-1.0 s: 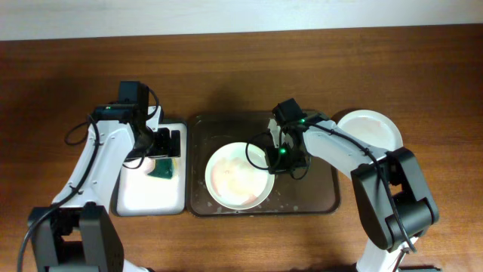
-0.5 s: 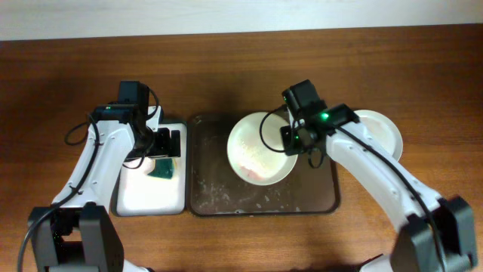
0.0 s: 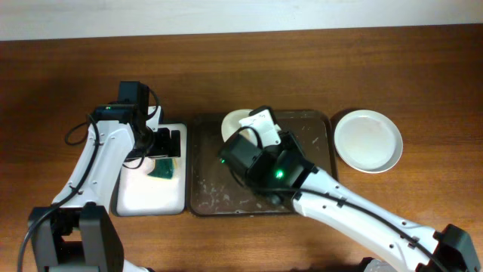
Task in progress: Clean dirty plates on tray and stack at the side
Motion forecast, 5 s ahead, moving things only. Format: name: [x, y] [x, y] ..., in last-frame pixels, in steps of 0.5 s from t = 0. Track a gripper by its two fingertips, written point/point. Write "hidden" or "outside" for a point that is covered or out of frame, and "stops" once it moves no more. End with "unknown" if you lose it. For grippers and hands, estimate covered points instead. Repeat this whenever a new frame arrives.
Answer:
white plate with reddish smears: [244, 138] [254, 130] [284, 116] [377, 120] [368, 140] stops
robot's left gripper: [144, 154]/[179, 151] [144, 154]/[179, 151] [144, 154]/[179, 151] [144, 155]/[179, 151] [145, 151]/[180, 147] [142, 186]/[179, 180] [128, 189]/[169, 187] stops
robot's right gripper: [284, 134]/[284, 134] [281, 132]/[282, 132] [324, 117]/[324, 117] [404, 143]/[404, 143] [342, 138]/[363, 149] [311, 162]/[343, 163] [323, 179]/[362, 174] [338, 175]/[379, 173] [349, 161]/[389, 160] [335, 165]/[374, 161] [335, 165]/[374, 161]

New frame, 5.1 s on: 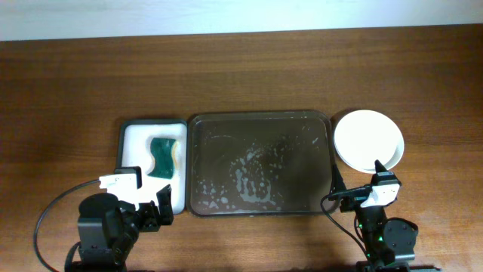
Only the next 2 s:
robot's left gripper: [128, 189]/[169, 187] [130, 168]/[171, 171] [136, 170]/[176, 176] stops

